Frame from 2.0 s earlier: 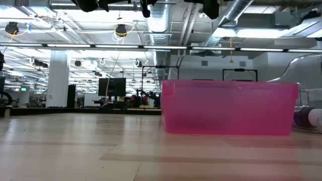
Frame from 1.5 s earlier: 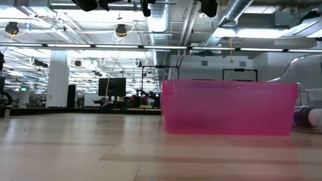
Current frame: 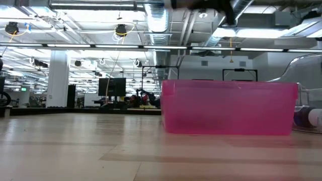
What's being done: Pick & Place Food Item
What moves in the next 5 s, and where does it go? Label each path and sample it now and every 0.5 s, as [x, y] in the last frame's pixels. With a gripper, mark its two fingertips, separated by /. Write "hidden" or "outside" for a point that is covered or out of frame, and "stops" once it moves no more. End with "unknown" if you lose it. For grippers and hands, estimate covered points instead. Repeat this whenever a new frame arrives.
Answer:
dark sauce bottle with blue cap: [181, 2] [231, 27] [277, 49] hidden hidden hidden hidden hidden hidden hidden hidden
robot's left gripper: outside outside outside outside outside [144, 50]/[145, 46] [157, 87]/[157, 87] [169, 103]/[169, 105] [170, 112]/[170, 114] [167, 108]/[168, 108] [168, 50]/[169, 47]
robot's right gripper: outside/[190, 8] [229, 24]/[238, 35] [282, 41]/[296, 46] [280, 64]/[297, 66] [258, 54]/[278, 63] [220, 41]/[234, 49] [218, 43]/[231, 51] [218, 43]/[232, 51] [218, 43]/[232, 51] [217, 41]/[231, 50] [197, 11]/[206, 25]

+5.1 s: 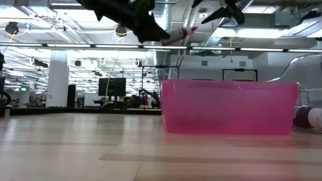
red sauce bottle with red cap: [178, 36] [177, 34] [180, 25] [181, 23] [181, 23] [181, 22] [182, 20] [182, 18] [181, 16] [237, 39] [307, 66]
robot's left gripper: [168, 41]/[169, 38] [167, 36]/[169, 33] [171, 30]/[172, 26] [171, 29]/[173, 25] [171, 29]/[173, 25] [171, 27]/[173, 23] [172, 26]/[174, 21] [172, 25]/[174, 20] [166, 12]/[168, 4] outside [118, 6]/outside
robot's right gripper: [194, 8]/[202, 22] [182, 9]/[190, 25] [183, 9]/[191, 25] [184, 11]/[192, 26] [185, 15]/[190, 23] [184, 10]/[191, 22] [184, 10]/[191, 22] [184, 9]/[190, 20] [185, 5]/[189, 13] [212, 37]/[220, 43] [293, 50]/[306, 53]

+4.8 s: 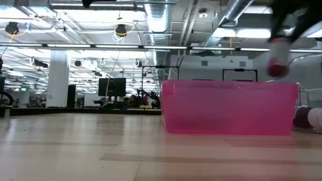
red sauce bottle with red cap: [279, 56] [321, 79] [321, 90] hidden hidden hidden hidden hidden hidden hidden hidden
robot's left gripper: outside [123, 11]/[125, 1] [134, 23]/[135, 15] [149, 55]/[152, 49] [164, 82]/[162, 82] [171, 100]/[169, 101] [176, 101]/[174, 102] [174, 48]/[173, 42] outside outside outside
robot's right gripper: [268, 45]/[279, 49] [313, 61]/outside [310, 75]/outside [302, 74]/outside [282, 62]/[307, 68] [274, 58]/[297, 64] [270, 57]/[293, 64] [233, 37]/[247, 47] [209, 66]/[216, 71] [190, 91]/[194, 93] [188, 109]/[193, 109]

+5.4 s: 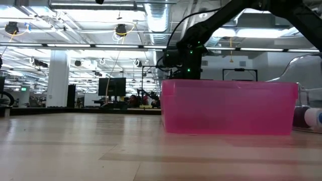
white-labelled bottle with blue cap: [308, 118] [308, 118] [308, 118] [308, 118] [308, 118] [307, 118] [299, 118] stops
robot's left gripper: outside outside outside outside outside outside outside [84, 37]/[81, 31] [82, 48]/[79, 44] [84, 56]/[81, 52] [84, 59]/[81, 55]
robot's right gripper: [185, 109]/[191, 108] [189, 114]/[195, 114] [189, 110]/[193, 110] [216, 66]/[220, 67] [284, 70]/[293, 73] [284, 71]/[306, 80] [275, 41]/[295, 58] [263, 25]/[282, 48] [241, 21]/[257, 49] [167, 18]/[172, 42] [226, 17]/[216, 35]

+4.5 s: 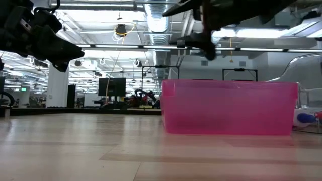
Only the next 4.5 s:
robot's right gripper: [167, 18]/[172, 42] [226, 17]/[216, 35] [262, 27]/[244, 41] [265, 32]/[250, 43] [270, 35]/[254, 48] stops

